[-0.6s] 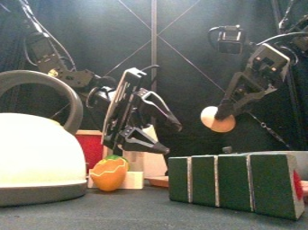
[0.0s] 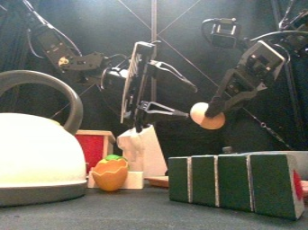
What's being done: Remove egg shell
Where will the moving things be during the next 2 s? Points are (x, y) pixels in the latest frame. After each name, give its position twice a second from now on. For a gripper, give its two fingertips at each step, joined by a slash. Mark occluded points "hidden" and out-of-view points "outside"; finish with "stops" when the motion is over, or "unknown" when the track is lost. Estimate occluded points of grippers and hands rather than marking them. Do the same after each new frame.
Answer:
left gripper: (197, 91)/(188, 116) (204, 98)/(195, 121) (205, 98)/(195, 121) (206, 100)/(195, 120) (205, 101)/(195, 120)
right gripper: (207, 116)/(212, 114) (202, 113)/(207, 112) stops

